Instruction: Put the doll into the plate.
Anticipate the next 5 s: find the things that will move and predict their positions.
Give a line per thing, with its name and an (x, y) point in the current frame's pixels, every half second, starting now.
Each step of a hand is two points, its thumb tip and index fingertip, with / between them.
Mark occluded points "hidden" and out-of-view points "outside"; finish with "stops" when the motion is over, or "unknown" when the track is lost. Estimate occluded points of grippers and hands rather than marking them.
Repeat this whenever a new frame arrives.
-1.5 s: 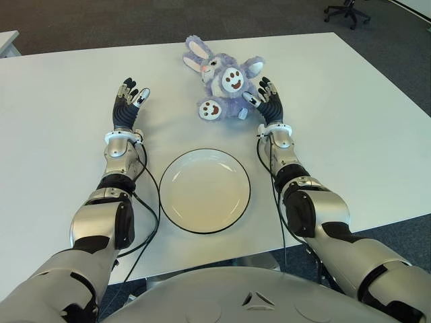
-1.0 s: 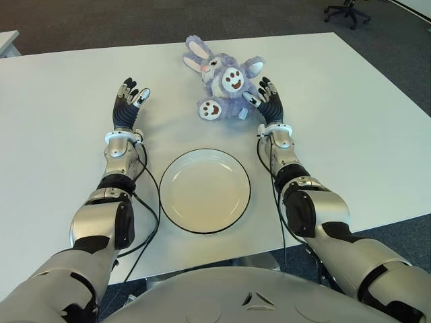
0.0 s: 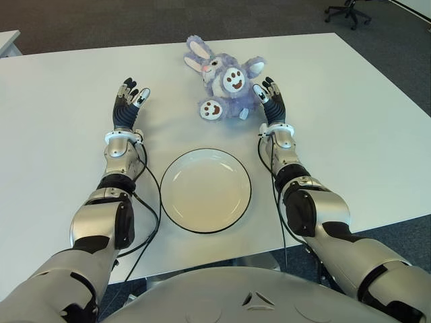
right robot hand: (255, 86)/(268, 77) (257, 85)/(269, 77) (259, 84)/(270, 77) (261, 84)/(272, 77) (264, 83)/(275, 77) (267, 83)/(278, 77) (268, 82)/(281, 74) (271, 81)/(285, 70) (275, 81)/(291, 64) (276, 79)/(293, 58) (290, 78)/(302, 58)

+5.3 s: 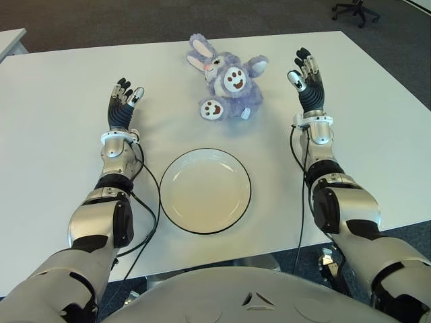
right robot hand: (290, 73)/(302, 48) (288, 71)/(308, 43) (291, 68)/(314, 35) (289, 68)/(312, 31) (288, 68)/(310, 27) (289, 66)/(304, 26) (290, 60)/(299, 26) (284, 63)/(293, 29) (278, 66)/(287, 32) (276, 69)/(284, 33) (273, 72)/(279, 36)

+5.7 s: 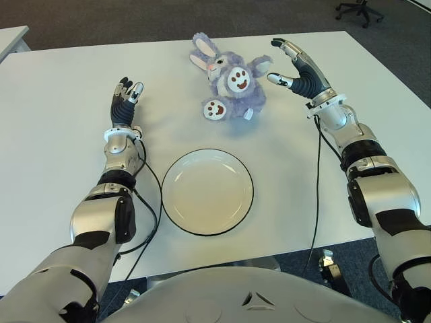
right robot hand: (268, 76)/(272, 41) (264, 78)/(264, 43) (260, 82)/(259, 48) (258, 84)/(255, 50) (255, 90)/(252, 52) (253, 94)/(250, 54) (251, 99)/(247, 58) (248, 103)/(245, 60) (244, 103)/(242, 60) (242, 99)/(243, 57) (241, 97)/(244, 53)

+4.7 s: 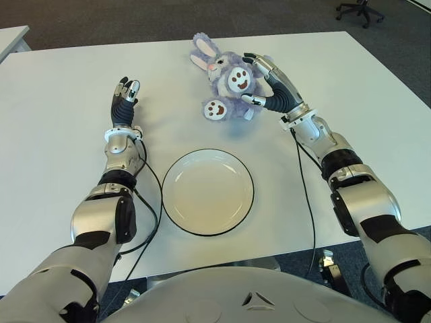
right robot hand: (242, 97)/(244, 55) (240, 96)/(244, 52) (238, 96)/(243, 51) (237, 96)/(242, 50) (235, 96)/(241, 50) (232, 97)/(238, 51) (229, 100)/(234, 58) (227, 102)/(231, 64) (224, 104)/(228, 66) (222, 105)/(226, 68) (224, 99)/(228, 67)

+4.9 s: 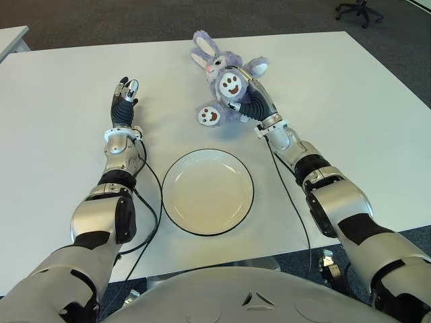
purple plush bunny doll: (228, 83) (229, 83) (232, 85) (235, 87) (240, 87) (242, 86) (244, 85) (245, 84) (248, 84) (253, 82) (255, 80)
right robot hand: (223, 100)/(226, 67) (227, 95)/(233, 68) (232, 91)/(237, 68) (236, 92)/(240, 70) (240, 90)/(244, 68) (243, 87)/(248, 66) (245, 84)/(252, 65) (247, 83)/(254, 64) (249, 80)/(257, 62) (251, 76)/(262, 58) (253, 73)/(266, 54)

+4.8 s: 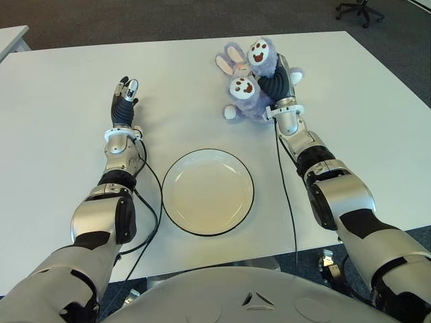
purple plush bunny doll: (255, 81) (255, 79) (254, 73) (254, 64) (250, 62) (246, 62) (240, 63) (234, 67) (228, 73) (221, 81) (213, 97)
right robot hand: (253, 74)/(265, 56) (253, 71)/(267, 52) (254, 67)/(271, 46) (256, 63)/(275, 38) (255, 64)/(276, 37) (253, 68)/(275, 39) (249, 74)/(272, 41) (247, 82)/(269, 45) (243, 88)/(264, 48) (238, 97)/(254, 54) (234, 107)/(243, 64)

